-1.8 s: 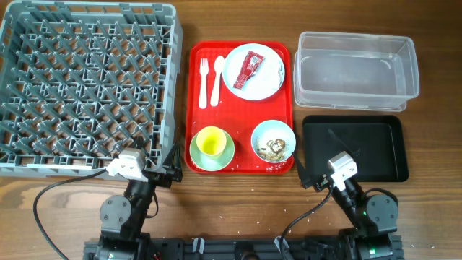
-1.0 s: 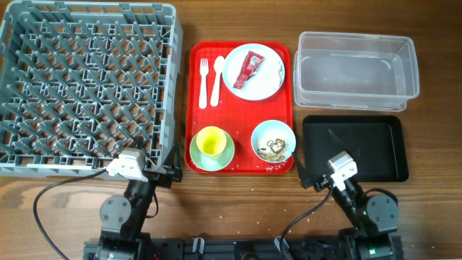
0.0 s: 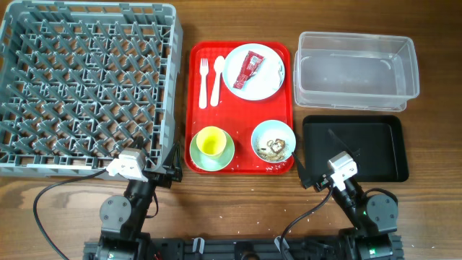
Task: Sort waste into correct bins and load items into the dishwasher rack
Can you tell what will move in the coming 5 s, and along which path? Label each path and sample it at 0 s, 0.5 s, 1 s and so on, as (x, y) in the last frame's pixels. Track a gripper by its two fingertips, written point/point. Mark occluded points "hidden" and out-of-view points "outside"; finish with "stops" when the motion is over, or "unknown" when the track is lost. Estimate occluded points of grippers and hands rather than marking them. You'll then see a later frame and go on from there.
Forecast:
red wrapper: (248, 69) (248, 69) (248, 69) (248, 69) (248, 69) (248, 69) (248, 69) (248, 69) (248, 69) (247, 70) (258, 52)
robot's left gripper: (142, 137)/(177, 142) (142, 137)/(177, 142) (142, 137)/(177, 142) (142, 137)/(177, 142) (142, 137)/(177, 142) (142, 137)/(177, 142) (152, 139)/(182, 144) (153, 137)/(184, 146) (144, 114)/(181, 107) stops
robot's right gripper: (293, 153)/(328, 130) (293, 153)/(328, 130) (293, 153)/(328, 130) (293, 153)/(328, 130) (293, 153)/(328, 130) (294, 152)/(329, 130) (273, 192)/(290, 158) (287, 163)/(314, 136) (271, 82)/(297, 76) (235, 62)/(257, 63) (251, 74)/(251, 74)

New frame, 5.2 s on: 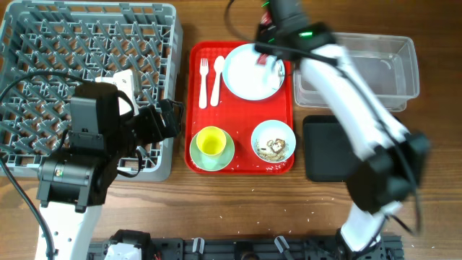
red wrapper: (265, 40) (288, 56) (311, 73) hidden (310, 73) stops
crumpled white napkin: (271, 74) hidden hidden hidden hidden (337, 83) (337, 83) (337, 83) (337, 83) hidden hidden
yellow cup: (212, 142) (212, 142) (212, 142) (212, 142) (212, 142) (212, 142) (221, 128) (233, 112) (228, 126) (223, 119) (223, 118)
robot's left gripper: (144, 114)/(181, 107) (144, 114)/(181, 107) (144, 114)/(181, 107) (144, 114)/(181, 107) (144, 114)/(181, 107) (144, 114)/(181, 107) (144, 114)/(181, 107) (147, 121)/(184, 114) (213, 109)/(214, 114) (225, 120)/(221, 128) (225, 122)/(222, 127)
robot's right gripper: (267, 41)/(268, 41) (313, 58)/(331, 61) (256, 68)/(277, 68) (264, 80)/(265, 80) (323, 64)/(349, 72) (254, 114)/(280, 112) (216, 137)/(227, 136) (235, 131)/(235, 131) (243, 116)/(243, 115) (234, 107)/(234, 107) (234, 111)/(235, 99)

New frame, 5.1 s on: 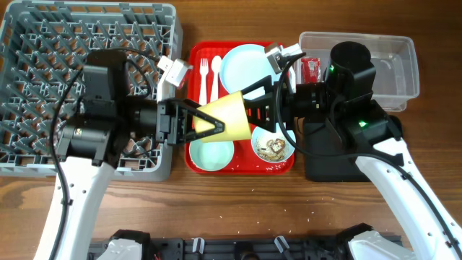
yellow cup: (223, 118) (154, 134) (128, 140) (137, 140) (142, 141) stops
light blue bowl: (274, 141) (274, 141) (274, 141) (274, 141) (274, 141) (273, 142) (284, 144) (329, 134) (333, 131) (336, 131) (331, 130)
rice and food scraps: (272, 147) (272, 147) (272, 147) (272, 147) (272, 147) (272, 148) (284, 151) (332, 144) (333, 151) (334, 151) (334, 147)
robot's left gripper: (224, 121)/(222, 127) (148, 141)/(164, 132) (123, 147)/(142, 136) (125, 154)/(158, 136) (147, 142)/(176, 140) (150, 130)/(188, 137) stops
robot's right gripper: (234, 112)/(235, 98) (246, 121)/(260, 120) (253, 124)/(270, 124) (253, 124)/(271, 125) (267, 134)/(292, 129) (244, 141)/(253, 140) (256, 145)/(257, 145) (323, 125)/(323, 125) (328, 125)/(328, 125) (335, 127)/(335, 127) (340, 119)/(340, 119)

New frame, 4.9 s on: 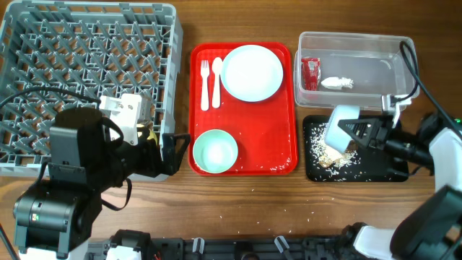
light blue bowl: (341, 128) (292, 139) (283, 139) (274, 139) stops
robot's left gripper: (150, 130)/(188, 138) (150, 130)/(189, 138) (150, 131)/(189, 138) (150, 131)/(189, 138) (150, 131)/(189, 138) (150, 131)/(189, 138) (150, 127)/(189, 135) (184, 92)/(207, 90) (193, 87)/(211, 85) (202, 89)/(203, 89) (199, 87)/(199, 87)
robot's right gripper: (340, 123)/(340, 123) (272, 140)/(272, 140) (243, 141)/(262, 138) (304, 155)/(339, 141) (314, 124)/(354, 119) (310, 141)/(345, 135) stops

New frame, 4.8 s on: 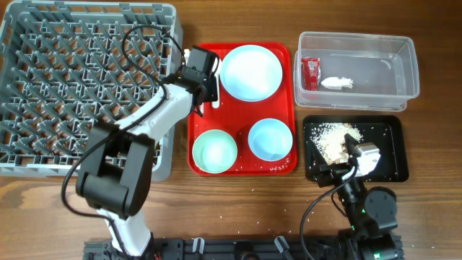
white plastic fork: (201, 86) hidden hidden hidden hidden hidden hidden hidden hidden (155, 101) (160, 100)
white plastic spoon: (217, 82) (217, 82) (217, 82) (217, 82) (212, 84) (204, 89) (200, 92) hidden hidden (154, 97) (160, 99)
robot's left gripper: (202, 89)/(202, 89) (162, 73)/(162, 73) (173, 81)/(198, 83) (205, 91)/(221, 91) (203, 89)/(208, 89) (211, 97)/(212, 97) (158, 88)/(158, 88) (143, 89)/(170, 91) (171, 91)/(195, 94) (137, 68)/(137, 68) (159, 72)/(169, 68)

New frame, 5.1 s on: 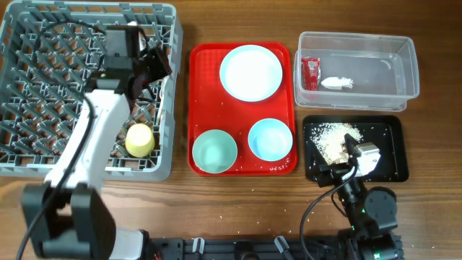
robot's left gripper: (149, 67)/(167, 60) (174, 82)/(174, 82) (133, 75)/(135, 74) (141, 79)/(164, 68) (152, 79)/(152, 79) (149, 58)/(151, 57) (155, 68)/(165, 65) (179, 102)/(184, 102) (162, 111)/(175, 108) (178, 110)/(195, 109) (186, 150)/(194, 149)

